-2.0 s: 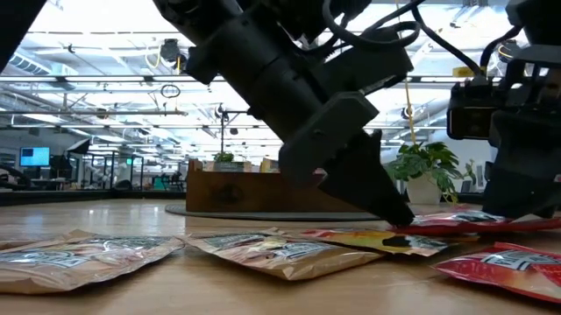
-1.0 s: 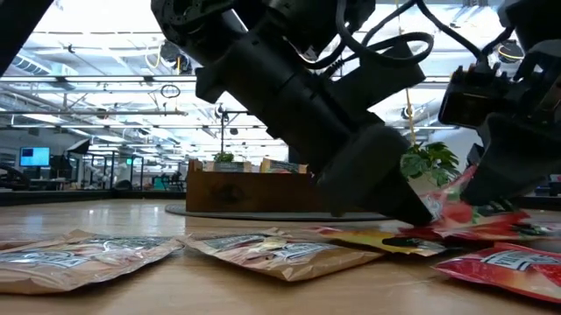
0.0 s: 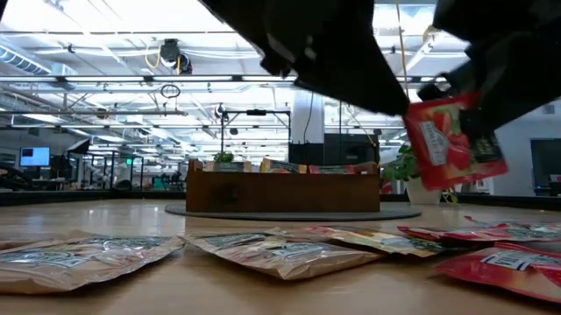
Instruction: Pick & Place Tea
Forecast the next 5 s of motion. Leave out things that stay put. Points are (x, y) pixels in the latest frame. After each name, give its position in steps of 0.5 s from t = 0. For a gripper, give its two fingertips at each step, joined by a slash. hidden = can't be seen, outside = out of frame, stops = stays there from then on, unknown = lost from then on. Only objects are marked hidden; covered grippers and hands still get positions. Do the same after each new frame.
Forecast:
red strawberry tea packet: (454, 142) (436, 142) (412, 136) (409, 132) (406, 127) (405, 118) (404, 114) (403, 149) (386, 211) (382, 225) (382, 224)
robot's left gripper: (389, 105)/(407, 108) (382, 131)/(419, 128) (394, 133)/(407, 132) (392, 139)/(394, 139) (392, 138)/(392, 138) (393, 123)/(394, 123) (390, 124)/(393, 125) (389, 124)/(394, 126) (385, 125)/(395, 129) (338, 177)/(339, 183) (307, 199)/(297, 217)
robot's right gripper: (463, 138)/(463, 138) (429, 147)/(429, 147) (422, 134)/(422, 134) (419, 122)/(415, 122) (417, 42)/(402, 49) (469, 74)/(448, 96) (434, 90)/(417, 107) (422, 106)/(417, 111) (421, 124)/(421, 124) (487, 121)/(473, 127) (425, 226)/(419, 225)

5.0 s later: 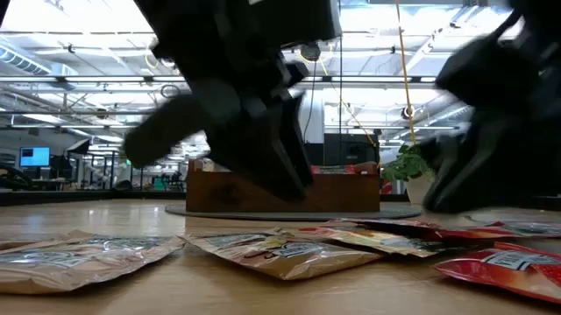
red strawberry tea packet: (382, 225) (377, 213) (371, 201) (375, 105) (378, 81) (379, 79) (382, 100) (384, 96) (364, 98) (341, 116) (329, 157)
beige cinnamon tea packet: (282, 253) (287, 254) (292, 254) stops
robot's left gripper: (308, 192)/(299, 208) (331, 225)/(321, 249) (340, 228)/(338, 233) (347, 118)/(347, 118) (360, 87)/(360, 87) (363, 89)/(364, 89) (354, 93)/(357, 95) (259, 106)/(253, 107) (241, 80)/(240, 80) (244, 106)/(244, 106) (235, 109)/(234, 109)
robot's right gripper: (430, 216)/(423, 215) (410, 248)/(410, 248) (413, 247)/(413, 247) (432, 122)/(432, 122) (425, 64)/(408, 67) (393, 61)/(388, 64) (392, 82)/(391, 82) (388, 88)/(388, 88) (361, 63)/(361, 63) (341, 111)/(341, 111) (321, 149)/(321, 149)

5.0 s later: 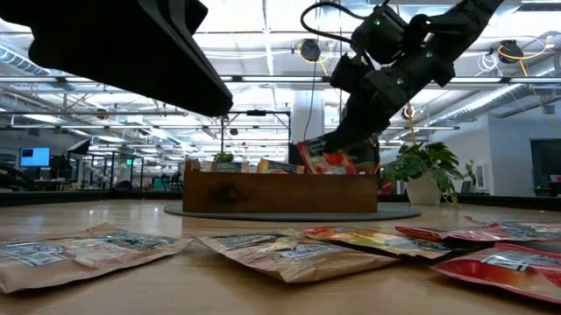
red strawberry tea packet: (328, 160) (330, 162) (334, 170) (334, 176) stops
orange mango tea packet: (377, 242) (377, 242) (377, 242) (377, 242) (377, 242) (377, 242) (377, 242) (377, 242) (377, 242) (385, 238) (396, 236)
beige cinnamon tea packet: (295, 255) (295, 255) (295, 255) (295, 255) (295, 255) (295, 255) (295, 255) (295, 255) (295, 255) (290, 264) (286, 272)
robot's left gripper: (235, 109)/(234, 109) (234, 111)/(233, 112) (250, 118)/(248, 119) (244, 125)/(243, 125) (259, 169)/(258, 169) (170, 161)/(165, 161) (171, 171)/(170, 171) (279, 149)/(278, 146) (308, 199)/(309, 198) (307, 240)/(309, 241) (321, 217)/(320, 218)
robot's right gripper: (321, 148)/(321, 148) (329, 155)/(329, 155) (336, 158)/(336, 160) (353, 88)/(346, 95) (448, 99)/(445, 100) (469, 80)/(469, 80) (444, 89)/(444, 89) (381, 170)/(381, 170) (395, 218)/(395, 218) (340, 253)/(340, 253) (338, 239)/(338, 239)

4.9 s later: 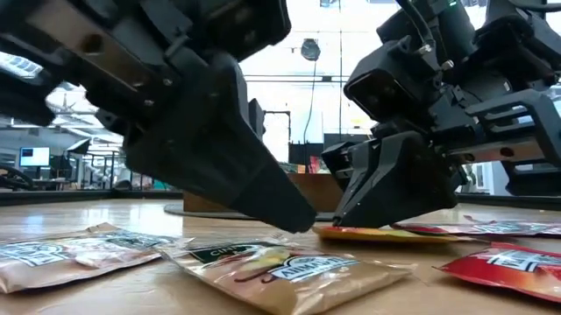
orange mango tea packet: (392, 234) (408, 239) (409, 239) (434, 234) (438, 229) (455, 232) (472, 237) (467, 239) (443, 239) (424, 240) (422, 240)
red strawberry tea packet: (520, 270) (521, 271) (522, 271) (520, 270) (520, 270) (515, 270) (509, 270) (514, 271) (527, 273) (538, 274) (539, 274)
red strawberry tea packet: (456, 230) (456, 229) (462, 222) (464, 217) (469, 218) (474, 218) (480, 218) (467, 219) (439, 220) (421, 220) (421, 220)
robot's left gripper: (315, 226)/(314, 228) (332, 202)/(332, 204) (343, 202)/(344, 204) (353, 251)/(354, 255) (343, 260)/(345, 264) (338, 267)/(339, 271) (346, 244)/(347, 248) (329, 221)/(330, 225) (335, 215)/(335, 219) (358, 197)/(359, 199) (369, 190)/(371, 190)
robot's right gripper: (331, 239)/(331, 239) (351, 191)/(351, 191) (389, 236)/(389, 236) (411, 250)/(411, 250) (511, 191)/(511, 191) (484, 159)/(469, 167) (525, 197)/(506, 207) outside (508, 258)/(507, 258) (428, 226)/(428, 226) (439, 246)/(439, 247)

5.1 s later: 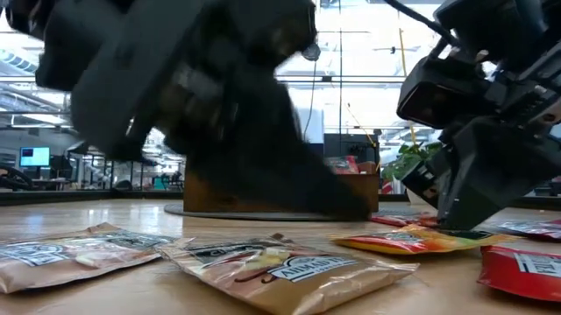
orange mango tea packet: (422, 240) (457, 221) (472, 209) (472, 207) (472, 209) (466, 212) (459, 215) (420, 161) (355, 129) (305, 127) (287, 154)
red strawberry tea packet: (539, 274) (539, 274) (539, 274) (539, 274) (539, 274) (539, 274) (527, 274) (519, 273) stops
robot's left gripper: (370, 214)/(372, 215) (373, 250)/(375, 253) (385, 253)/(388, 255) (385, 253)/(388, 256) (384, 253)/(387, 256) (385, 251)/(387, 254) (384, 248)/(387, 251) (377, 153)/(379, 153) (227, 187)/(220, 188) (95, 202)/(70, 206) (80, 198)/(54, 201)
robot's right gripper: (451, 250)/(451, 250) (472, 254)/(471, 254) (530, 195)/(528, 196) (543, 199)/(502, 229) (520, 167)/(487, 206) (470, 194)/(453, 221) (463, 214)/(462, 215) (434, 144)/(434, 144) (369, 92)/(369, 92) (306, 111)/(306, 111) (301, 143)/(301, 143)

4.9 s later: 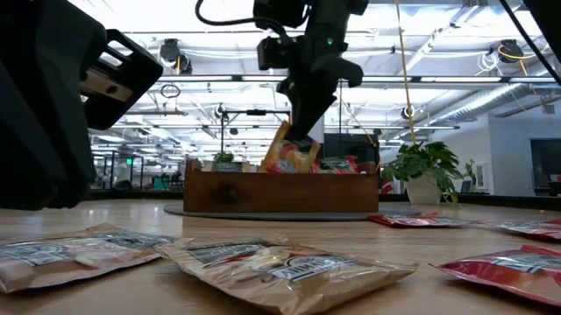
orange mango tea packet: (288, 153) (283, 157) (279, 161) (277, 165) (276, 165) (276, 164) (276, 164) (276, 163) (277, 161) (282, 131) (287, 157)
robot's left gripper: (81, 200)/(55, 203) (99, 191)/(77, 193) (102, 189)/(80, 190) (101, 189)/(79, 190) (97, 190)/(75, 191) (114, 180)/(95, 182) (143, 182)/(128, 183) (139, 186)/(124, 188) (139, 186)/(124, 187) (139, 185)/(124, 187) (152, 181)/(139, 182)
robot's right gripper: (299, 141)/(299, 141) (294, 142)/(294, 142) (291, 152)/(291, 152) (272, 146)/(267, 142) (280, 110)/(275, 111) (300, 96)/(291, 99) (294, 119)/(289, 122) (282, 151)/(278, 152) (276, 153)/(274, 154) (278, 124)/(278, 124) (279, 153)/(279, 153)

